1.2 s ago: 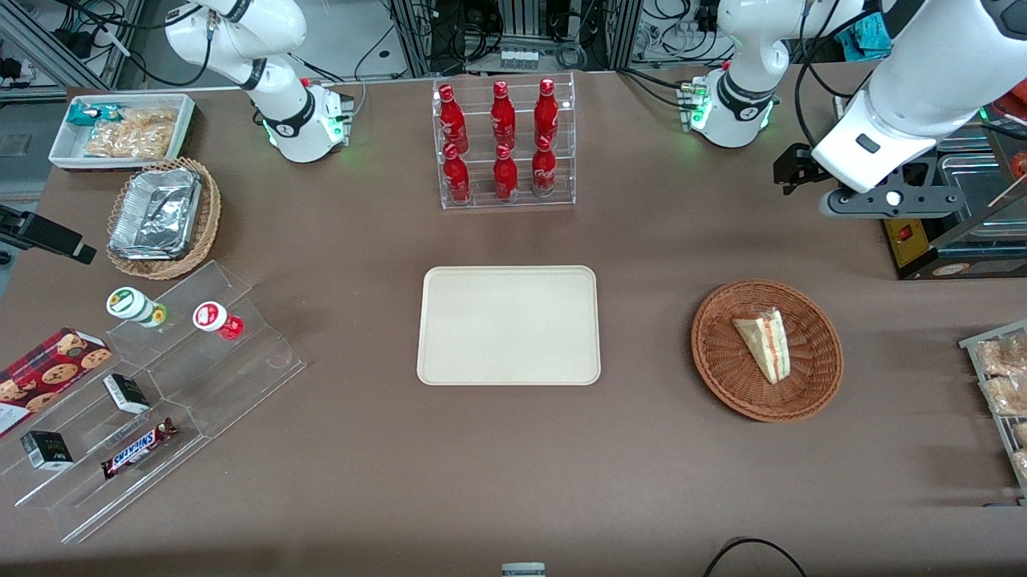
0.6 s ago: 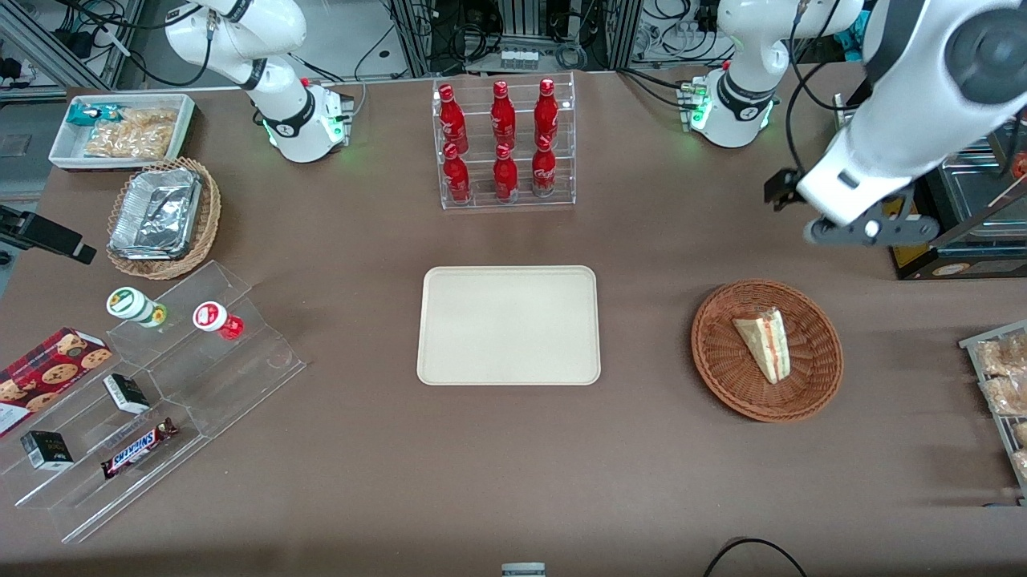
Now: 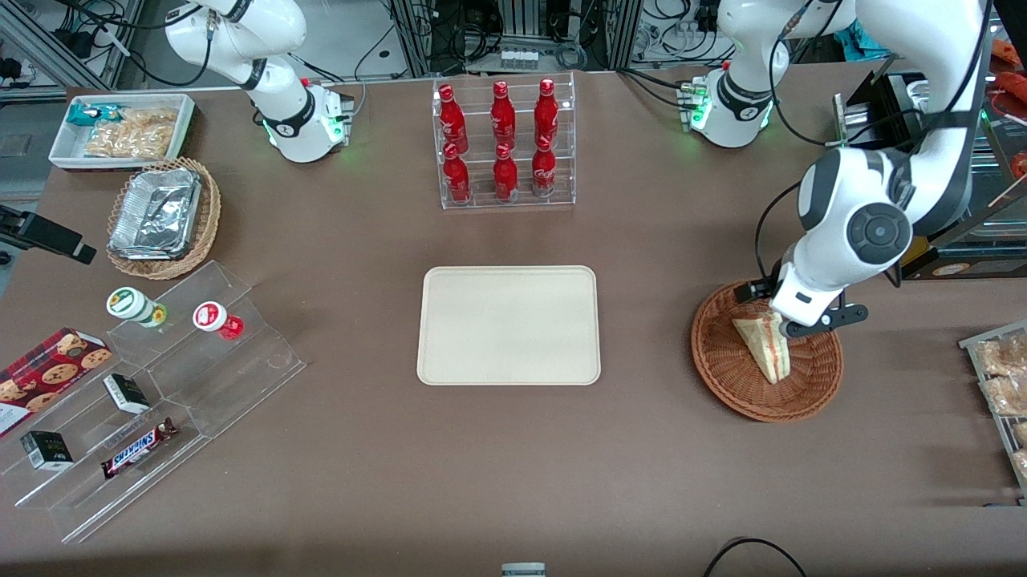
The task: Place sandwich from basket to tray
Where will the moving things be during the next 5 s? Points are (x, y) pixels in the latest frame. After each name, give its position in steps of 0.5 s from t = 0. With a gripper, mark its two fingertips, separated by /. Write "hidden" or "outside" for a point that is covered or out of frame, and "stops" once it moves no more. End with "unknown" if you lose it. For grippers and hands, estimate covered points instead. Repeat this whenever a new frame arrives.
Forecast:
triangular sandwich: (765, 343) (765, 343) (765, 343) (732, 350) (639, 339) (536, 326) (507, 322) stops
gripper: (748, 296)/(794, 284) (751, 323)/(790, 304) (748, 335)/(773, 318) (736, 336)/(749, 329) (572, 301)/(579, 300) (504, 298)/(515, 297) (498, 311)/(535, 304) (576, 296)/(628, 279) (726, 286)/(787, 280) (827, 218)/(895, 218) (804, 185)/(873, 185)

